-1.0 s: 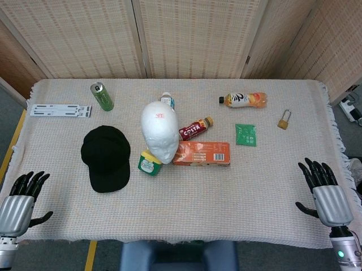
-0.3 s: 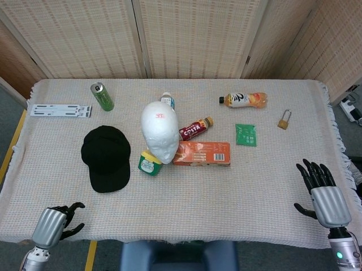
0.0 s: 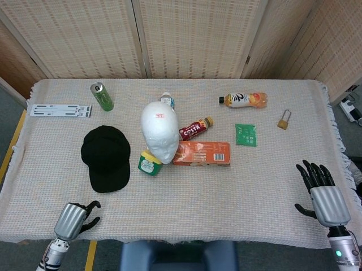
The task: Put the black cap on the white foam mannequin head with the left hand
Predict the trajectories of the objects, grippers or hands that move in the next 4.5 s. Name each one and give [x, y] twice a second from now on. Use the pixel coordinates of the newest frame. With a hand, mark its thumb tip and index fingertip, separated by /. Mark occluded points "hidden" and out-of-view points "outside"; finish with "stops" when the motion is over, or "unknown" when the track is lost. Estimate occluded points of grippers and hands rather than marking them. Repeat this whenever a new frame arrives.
black baseball cap: [106, 158] [106, 158] [106, 158] [106, 155] [101, 138] [90, 98] [127, 86] [164, 115] [162, 136] [161, 137]
left robot hand: [100, 218]/[100, 207] [111, 200]/[112, 189] [110, 190]/[112, 179] [102, 184]/[102, 173] [91, 167]/[87, 155] [82, 127]/[76, 115] [115, 117]/[109, 105] [150, 147]/[148, 136] [150, 172]/[153, 156] [118, 189]/[119, 153]
right robot hand: [295, 205]/[297, 165] [298, 207]/[299, 166] [298, 209]/[299, 168] [295, 213]/[294, 171] [294, 214]/[293, 172] [295, 214]/[294, 172] [299, 212]/[299, 169] [302, 211]/[304, 168] stops

